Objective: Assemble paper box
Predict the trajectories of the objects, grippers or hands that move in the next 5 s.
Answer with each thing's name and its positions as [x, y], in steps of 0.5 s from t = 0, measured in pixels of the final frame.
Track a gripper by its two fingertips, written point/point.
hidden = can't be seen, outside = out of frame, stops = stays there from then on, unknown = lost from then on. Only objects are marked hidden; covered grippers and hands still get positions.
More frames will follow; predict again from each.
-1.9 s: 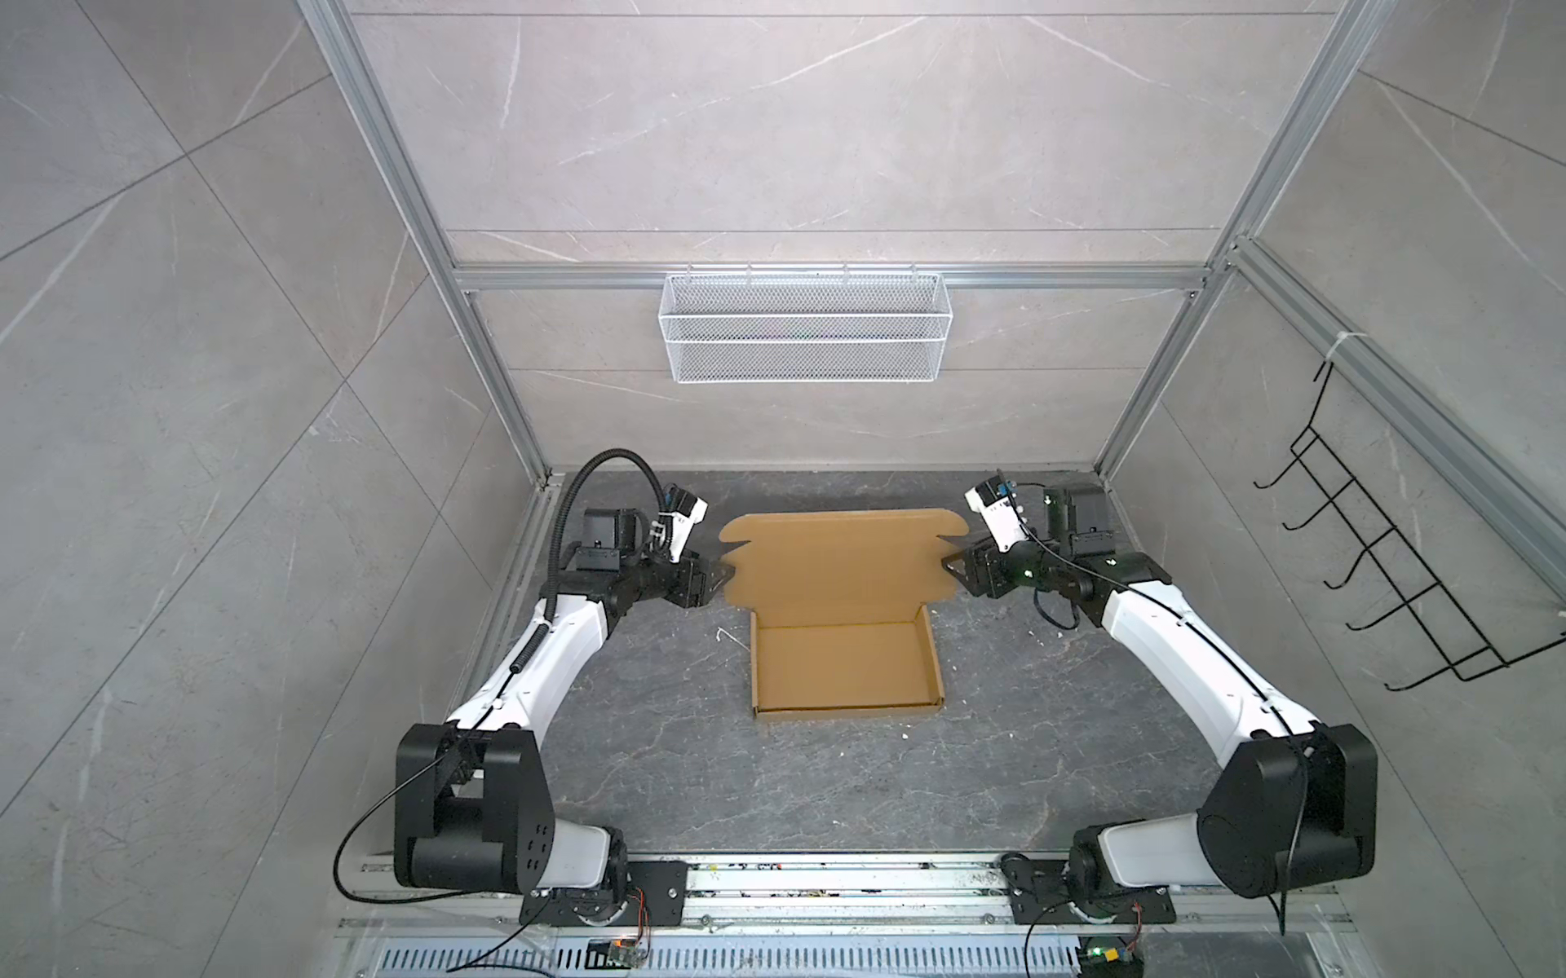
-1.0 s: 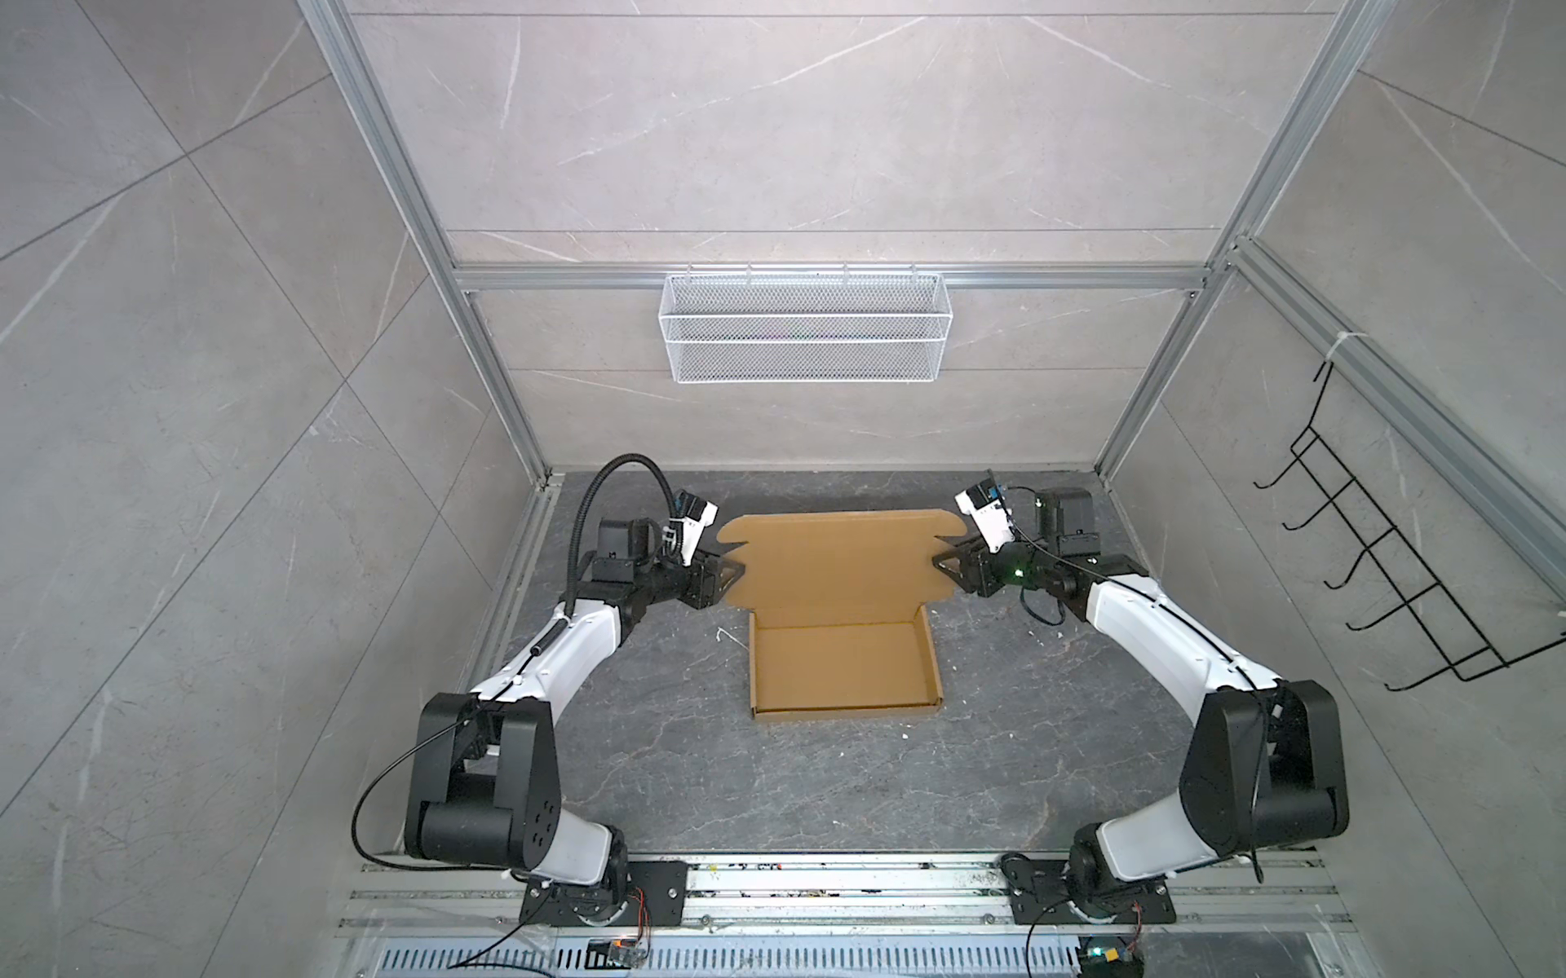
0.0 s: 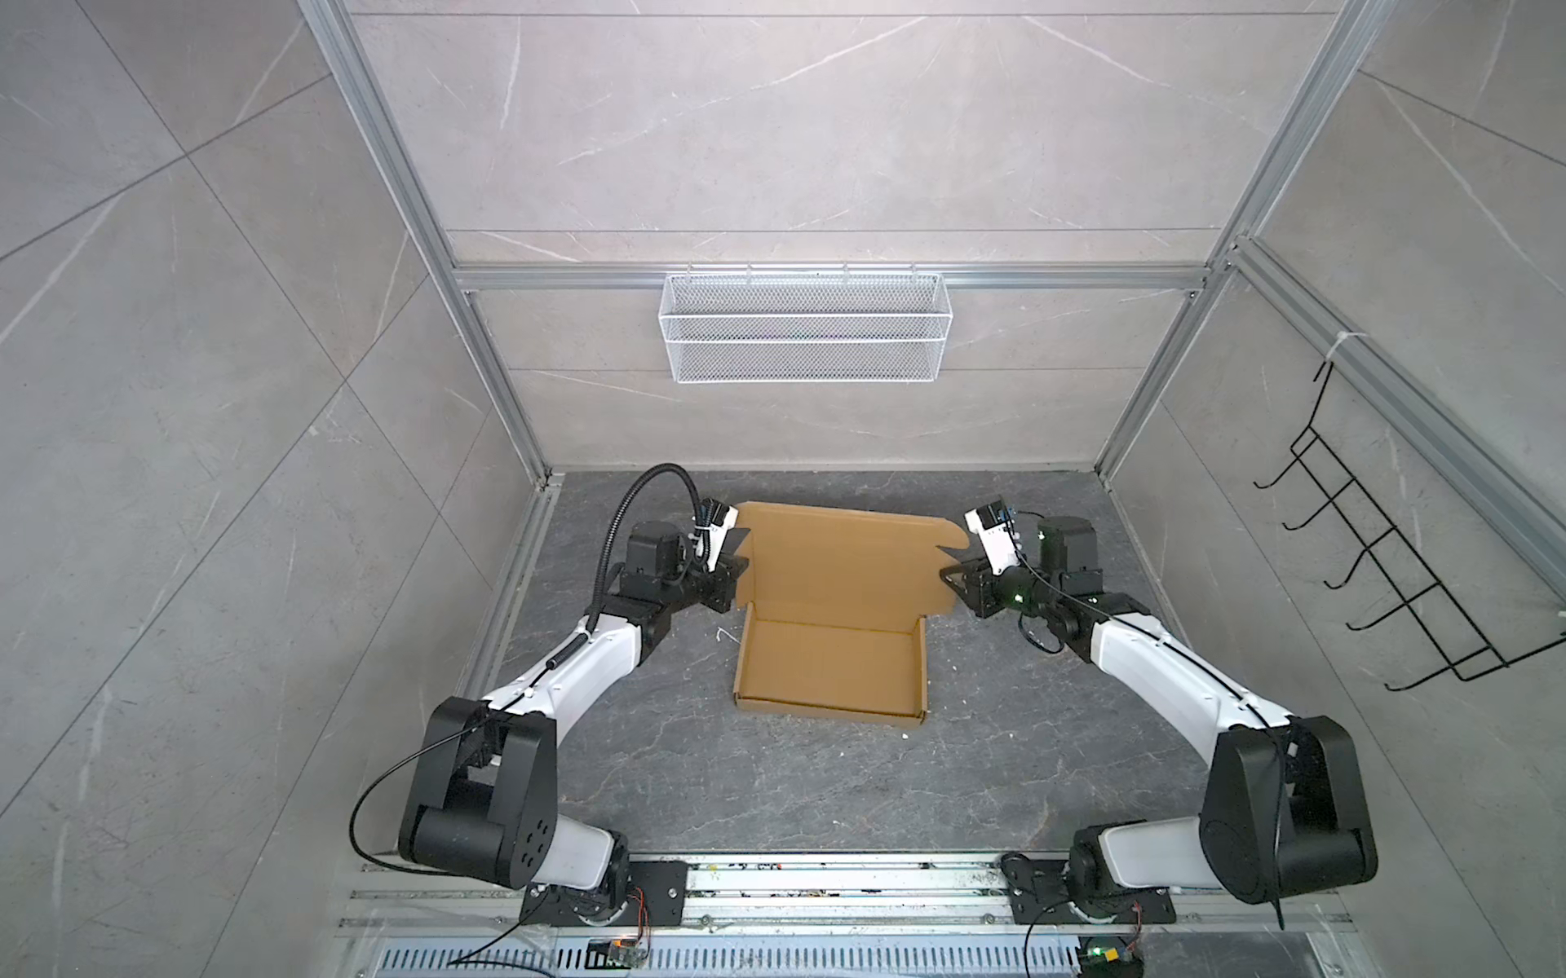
robot's right gripper: [940, 574]/[951, 569] [936, 574]/[948, 570] [921, 582]/[932, 579] [921, 586]/[931, 584] [903, 589]/[915, 588] [892, 610]/[916, 601] [899, 618]/[919, 606] [910, 608]/[926, 599] [920, 605]/[923, 604] [916, 592]/[919, 592] [910, 605]/[913, 605]

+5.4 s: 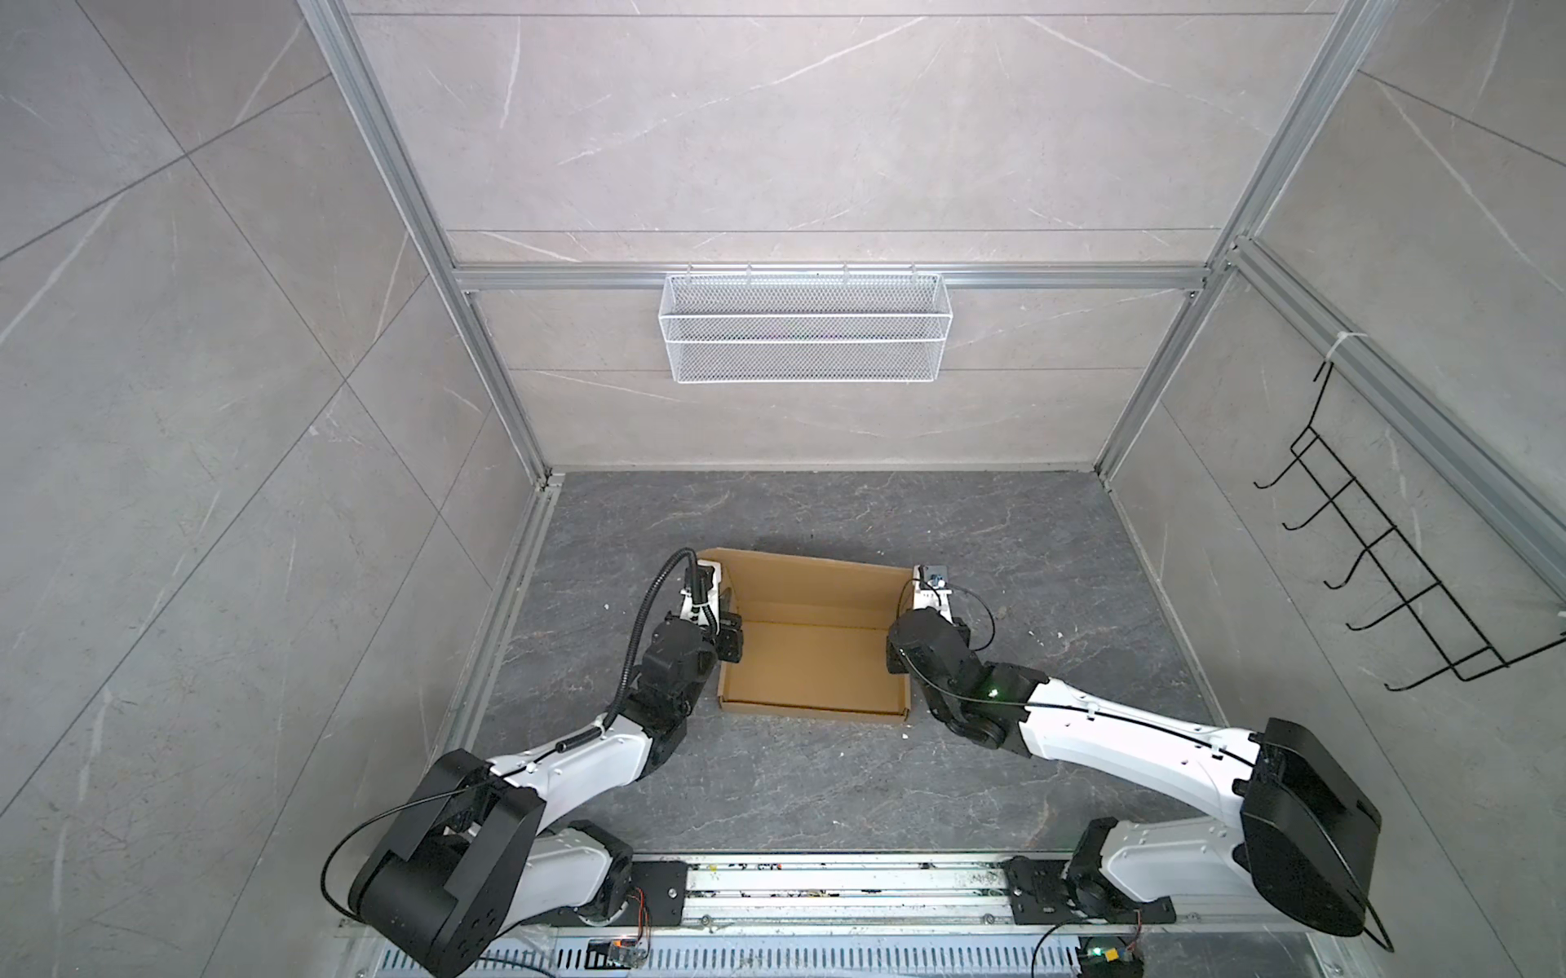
brown cardboard box: [812, 633] [812, 641] [814, 645] [815, 651] [817, 657] [817, 665] [827, 675] [830, 677] stops
robot's left gripper: [730, 592]/[731, 592] [728, 600]/[730, 600] [730, 606]/[731, 607] [733, 617]/[734, 617] [732, 634]/[734, 634] [732, 645]/[733, 645] stops
robot's right gripper: [907, 614]/[910, 613] [905, 621]/[908, 621] [904, 627]/[907, 627] [907, 630]/[910, 631] [906, 645]/[911, 645] [888, 666]/[916, 661] [887, 698]/[924, 684] [906, 693]/[943, 678] [931, 629]/[971, 647] [896, 650]/[928, 678] [892, 659]/[921, 690]

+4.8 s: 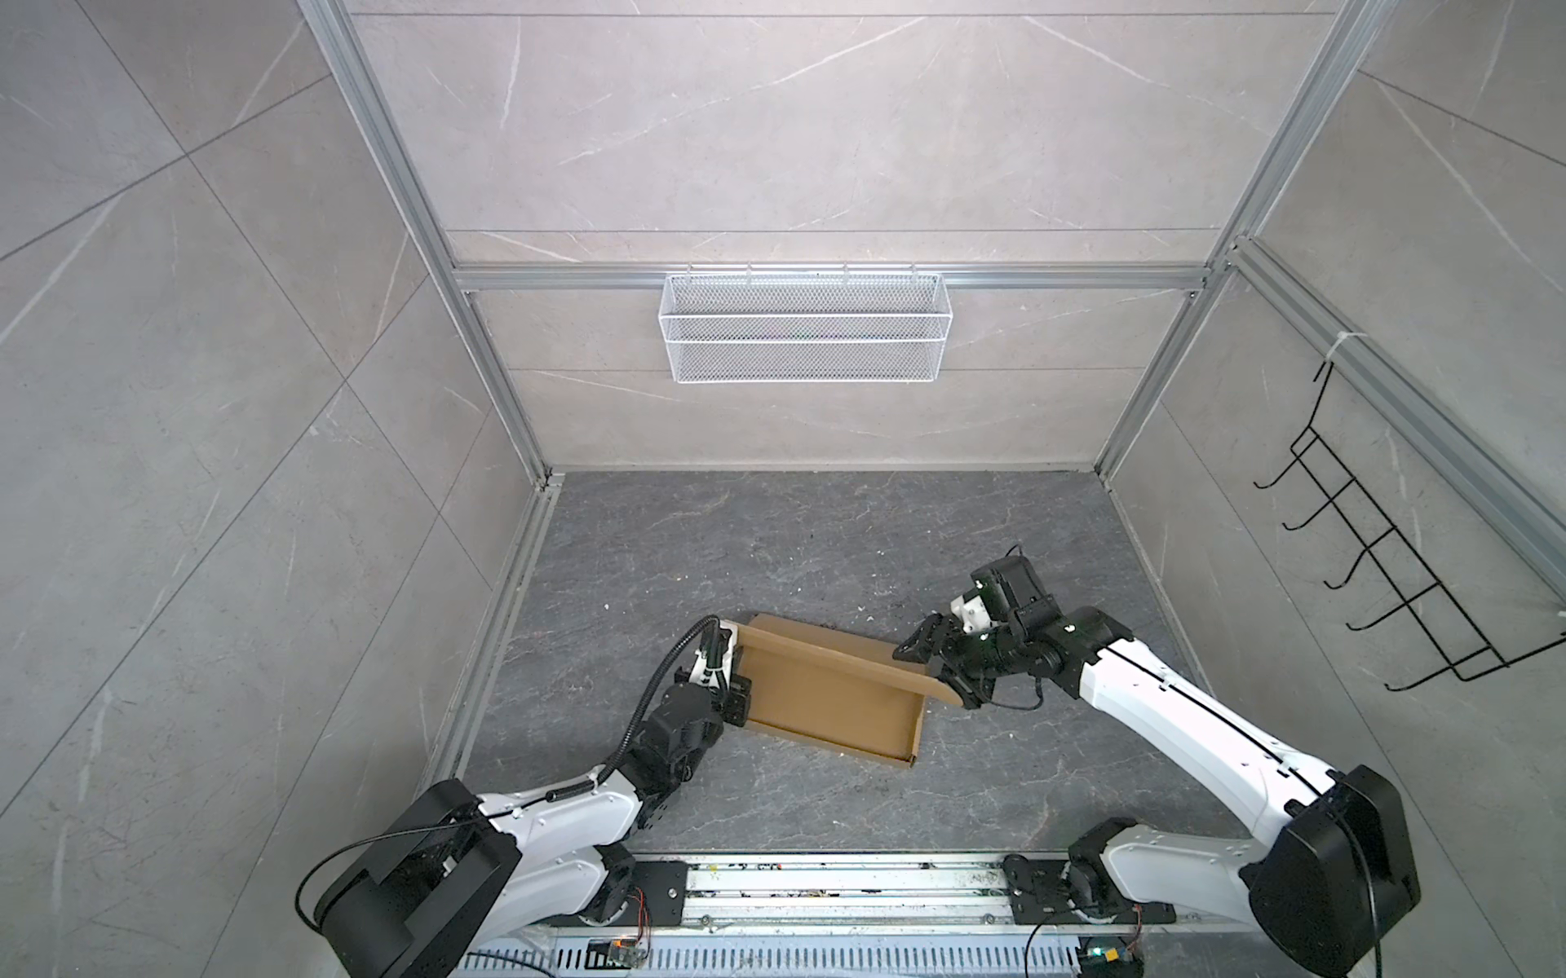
robot's left gripper: [740, 650]/[742, 651] [739, 656]/[744, 658] [721, 662]/[744, 669] [704, 670]/[732, 678] [703, 663]/[731, 670] [705, 660]/[732, 665] [680, 629]/[714, 634] [693, 594]/[738, 594] [714, 624]/[751, 615] [723, 651]/[752, 642] [725, 664]/[749, 655]

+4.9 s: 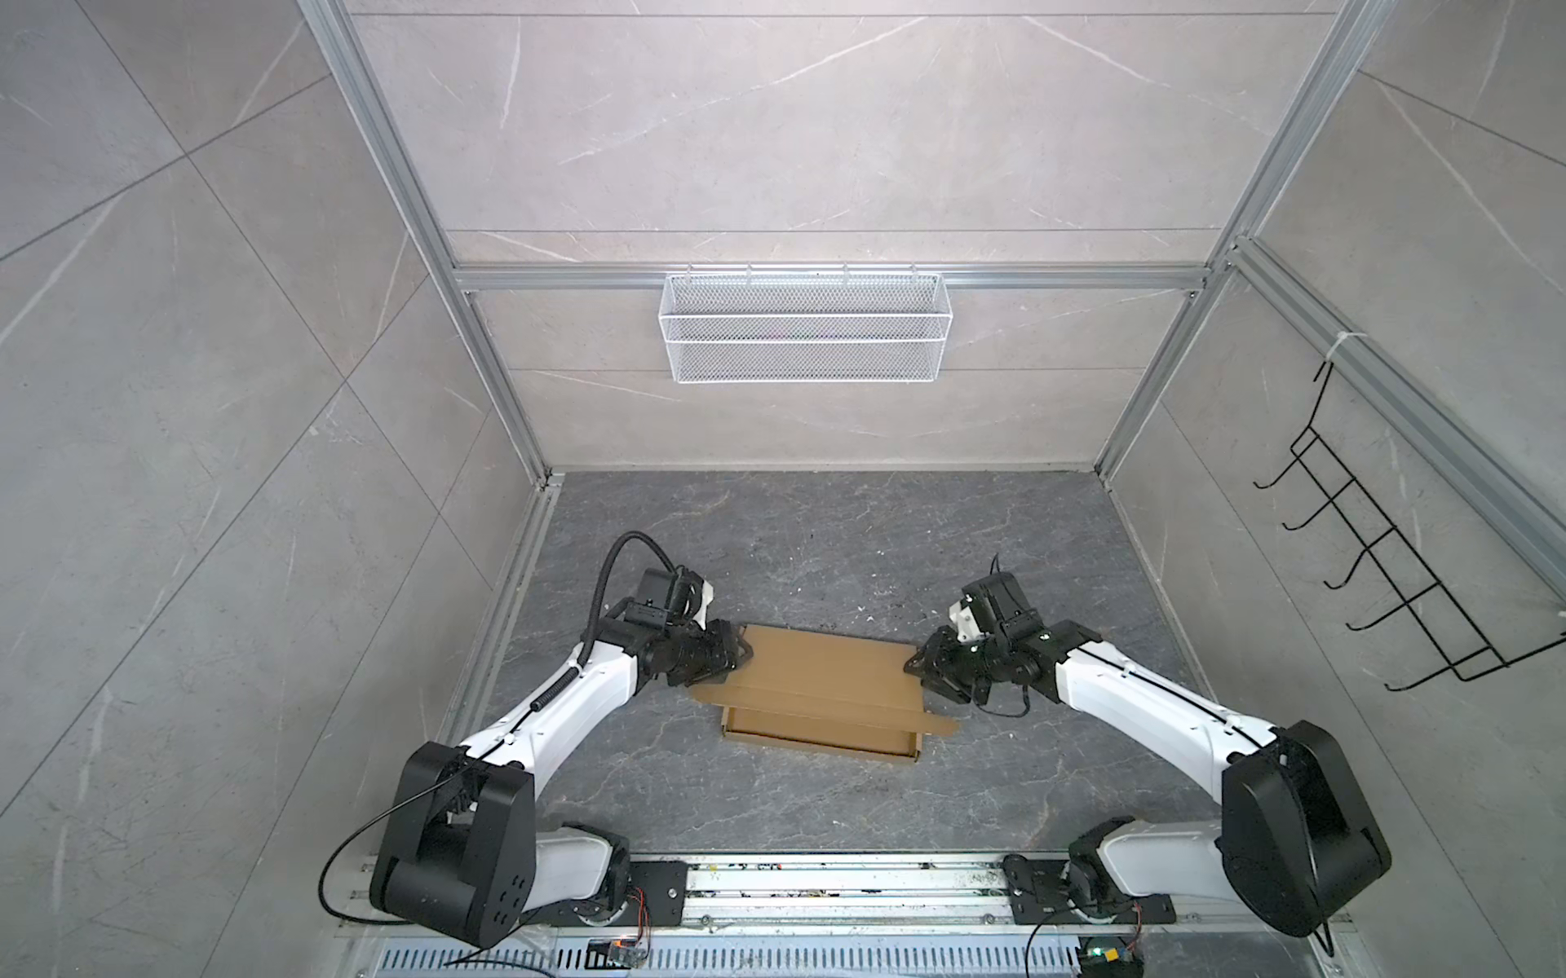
brown cardboard box: [825, 692] [825, 696] [825, 699] [822, 702] [820, 704] [818, 698] [812, 665] stops
robot's left gripper: [725, 662]/[750, 653] [726, 673]/[748, 665] [726, 676]/[746, 669] [725, 682]/[744, 676] [706, 690]/[738, 679] [718, 693]/[748, 679] [719, 659]/[748, 645] [696, 674]/[732, 655] stops
robot's right gripper: [905, 668]/[922, 681] [912, 678]/[929, 688] [913, 684]/[942, 697] [903, 704]/[927, 711] [898, 702]/[924, 708] [890, 702]/[918, 708] [876, 663]/[905, 670] [900, 677]/[938, 680] [885, 720]/[927, 716] [875, 710]/[918, 706] [868, 714]/[910, 710]

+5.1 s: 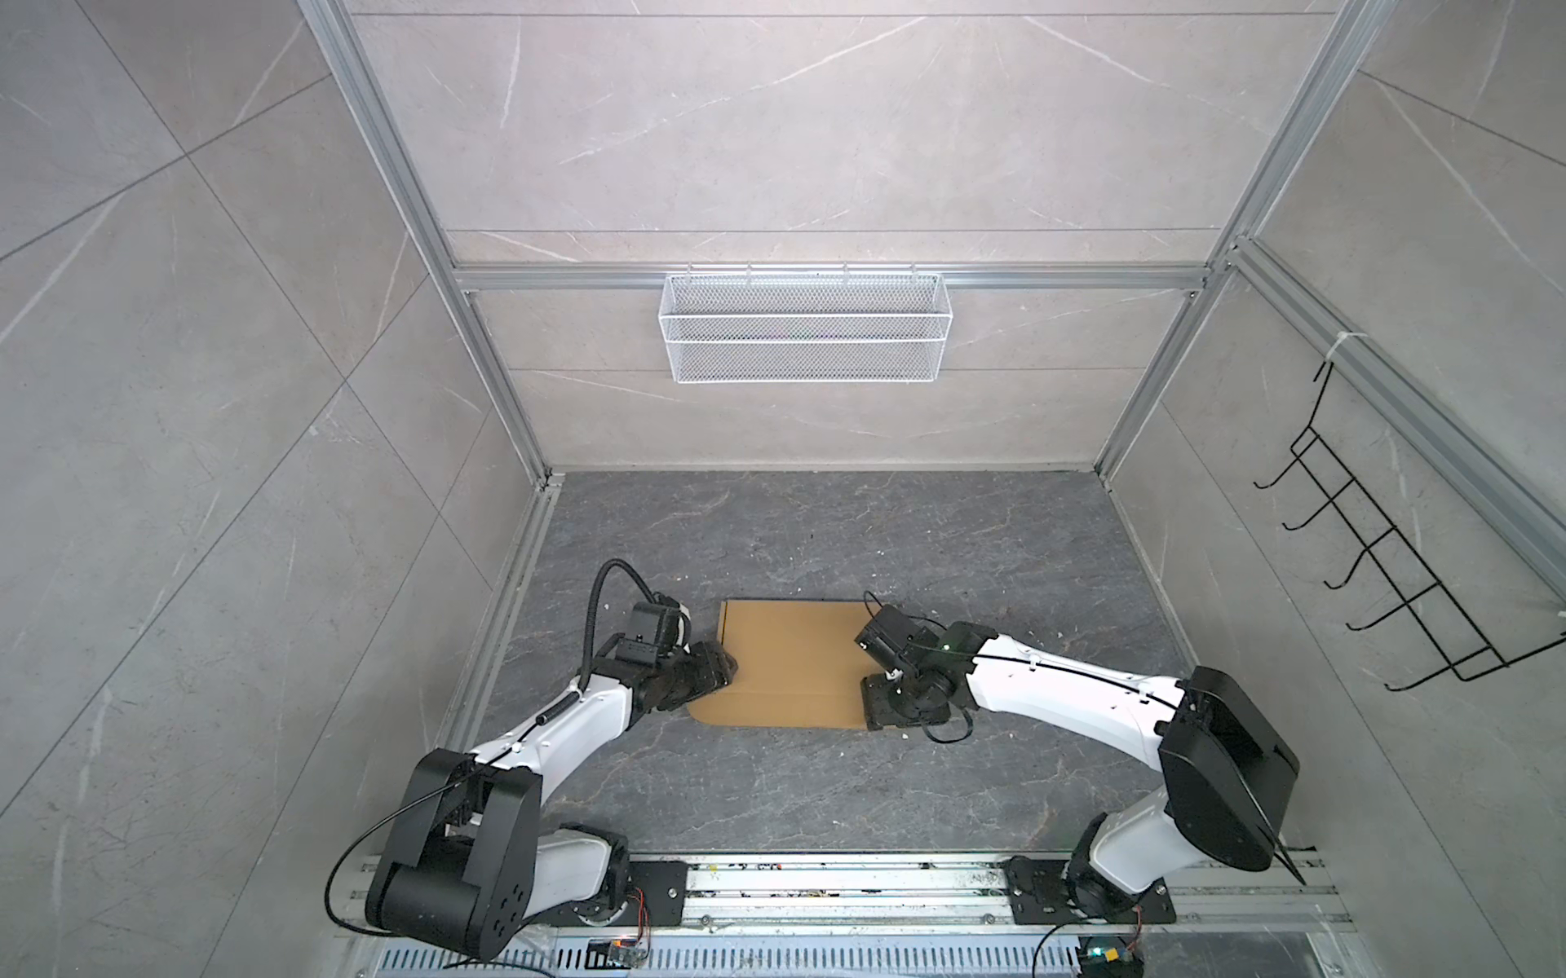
robot's left gripper: [702, 681]/[735, 666] [704, 679]/[736, 664] [695, 681]/[731, 665] [666, 693]/[708, 673] [688, 717]/[731, 703] [697, 712]/[739, 699] [711, 704]/[748, 690] [709, 704]/[746, 689] [684, 671]/[724, 648] [711, 640]/[745, 620] [718, 633]/[738, 618]
robot's right gripper: [867, 715]/[908, 711] [862, 715]/[895, 714] [873, 703]/[912, 703] [871, 687]/[910, 687] [872, 696]/[911, 696] [870, 698]/[908, 698] [868, 701]/[903, 703] [868, 702]/[903, 704] [880, 667]/[922, 674] [861, 648]/[896, 661] [866, 652]/[901, 671]

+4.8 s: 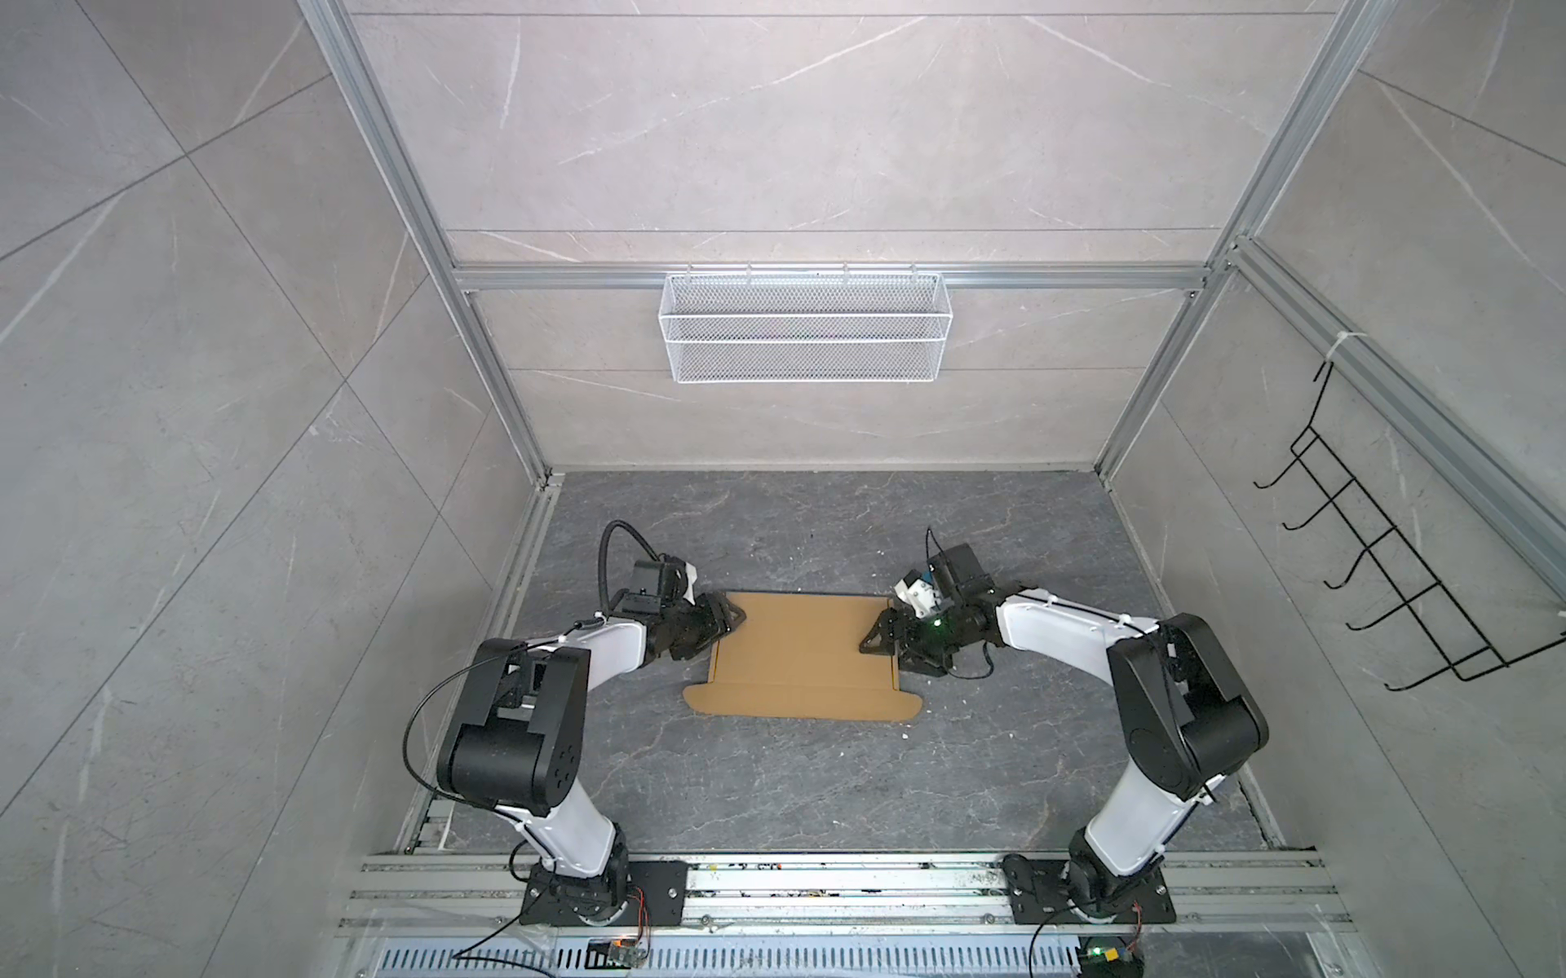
brown cardboard box: [805, 658] [803, 655] [803, 655] [800, 653] [797, 642] [795, 633] [793, 632] [791, 631] [787, 629] stops
robot's left gripper: [719, 633]/[744, 617] [718, 631]/[736, 617] [717, 631]/[732, 618] [714, 628]/[727, 617] [709, 627]/[720, 615] [704, 625]/[715, 613] [704, 625]/[714, 613] [700, 624]/[711, 613] [696, 623]/[708, 612] [692, 628]/[710, 607] [680, 592]/[719, 592]
robot's right gripper: [861, 649]/[895, 665] [861, 646]/[896, 668] [859, 649]/[893, 674] [859, 648]/[890, 674] [858, 648]/[889, 675] [855, 642]/[880, 667] [868, 621]/[899, 648] [849, 616]/[881, 640] [841, 620]/[864, 642] [844, 631]/[857, 649] [848, 614]/[858, 637]

